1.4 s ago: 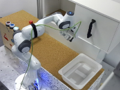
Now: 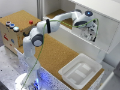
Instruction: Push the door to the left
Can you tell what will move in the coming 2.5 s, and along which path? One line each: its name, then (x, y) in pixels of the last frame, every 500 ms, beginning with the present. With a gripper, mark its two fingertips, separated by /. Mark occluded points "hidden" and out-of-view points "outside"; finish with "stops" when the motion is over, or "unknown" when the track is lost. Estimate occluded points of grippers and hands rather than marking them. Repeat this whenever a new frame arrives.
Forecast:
gripper: (92, 35)/(84, 32) (91, 34)/(84, 31) (92, 32)/(85, 29) (92, 32)/(86, 29) (90, 31)/(88, 30) (89, 30)/(87, 29)

